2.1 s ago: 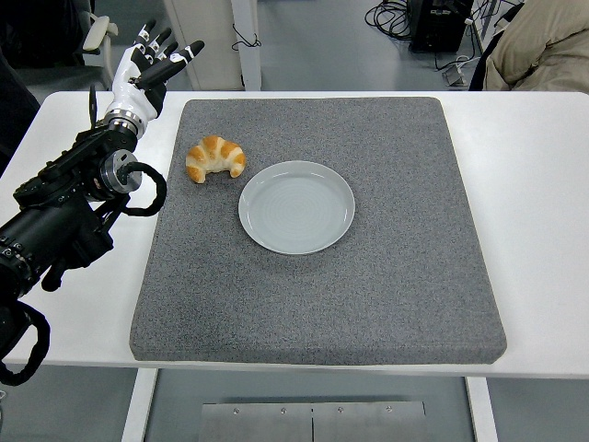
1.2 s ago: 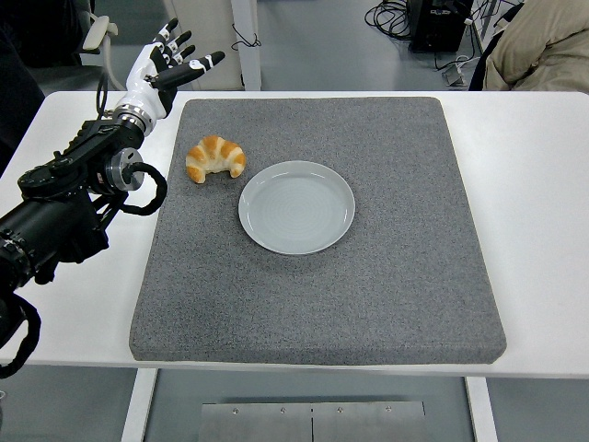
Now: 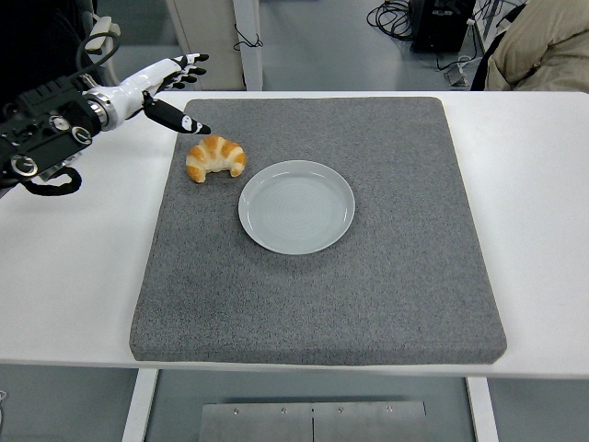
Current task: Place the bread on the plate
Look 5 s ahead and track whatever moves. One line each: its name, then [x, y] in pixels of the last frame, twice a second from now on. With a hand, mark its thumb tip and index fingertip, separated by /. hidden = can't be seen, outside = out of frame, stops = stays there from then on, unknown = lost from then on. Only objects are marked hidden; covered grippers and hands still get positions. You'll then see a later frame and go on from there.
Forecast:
golden croissant: [215, 157] [215, 157] [215, 157] [215, 157] [216, 158] [218, 159] [220, 138] [201, 86] [217, 59] [267, 56] [304, 78]
white and black robot hand: [210, 131]/[208, 56] [205, 156]/[215, 79] [204, 168]/[215, 94] [217, 174]/[227, 102] [218, 177]/[229, 111] [220, 175]/[233, 132] [222, 153]/[234, 120] [203, 102]/[214, 68] [219, 76]/[232, 41] [267, 75]/[283, 38] [304, 96]/[325, 60]

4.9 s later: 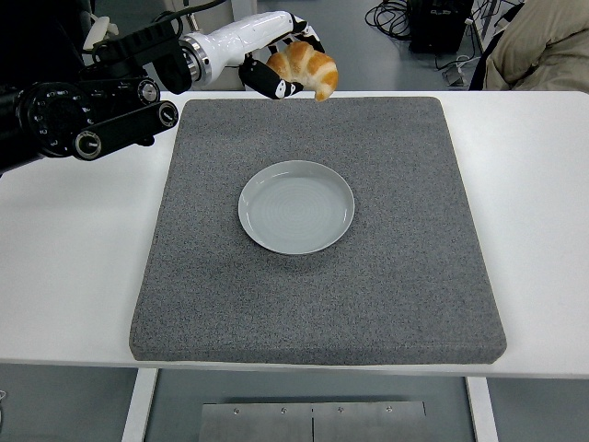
golden croissant: [302, 69] [312, 112] [300, 149] [301, 168] [300, 184] [298, 190] [297, 194] [297, 197] [300, 200] stops
white and black robot hand: [302, 87]/[323, 51] [310, 129]/[332, 96] [299, 165]/[319, 133] [301, 183]/[320, 152] [299, 198]/[319, 169] [297, 204]/[317, 176] [296, 208]/[317, 178] [295, 212]/[320, 174] [295, 220]/[326, 164] [301, 211]/[331, 139] [302, 170]/[307, 88]

